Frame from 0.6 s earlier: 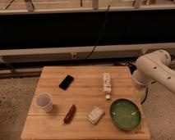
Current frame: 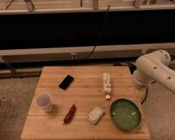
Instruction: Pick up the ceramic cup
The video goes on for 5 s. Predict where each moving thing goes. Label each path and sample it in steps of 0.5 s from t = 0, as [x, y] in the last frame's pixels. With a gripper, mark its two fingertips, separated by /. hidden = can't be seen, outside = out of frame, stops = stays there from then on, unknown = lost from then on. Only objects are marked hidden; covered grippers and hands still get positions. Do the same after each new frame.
robot's right gripper: [135, 101]/[130, 82] [135, 101]/[130, 82] [135, 101]/[130, 82] [129, 99]/[121, 80] [122, 98]/[111, 79] [117, 97]/[105, 79] [110, 96]/[96, 81] [102, 97]/[88, 82] [97, 96]/[81, 83] [90, 95]/[73, 83] [85, 95]/[67, 84]

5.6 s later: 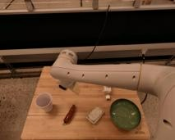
translucent plastic cup: [45, 102] [45, 102] [45, 102] [45, 102] [45, 102] [45, 102] [45, 102] [46, 102] [49, 102] [50, 101] [51, 99]
robot's right gripper: [77, 95]/[59, 86] [71, 98]/[52, 90] [67, 101]/[47, 94] [65, 104]/[46, 98] [64, 106]/[44, 101] [64, 107]/[44, 103] [64, 107]/[45, 104] [59, 107]/[50, 105] [56, 106]/[54, 106] [56, 104]/[55, 103] [58, 102]/[56, 101]

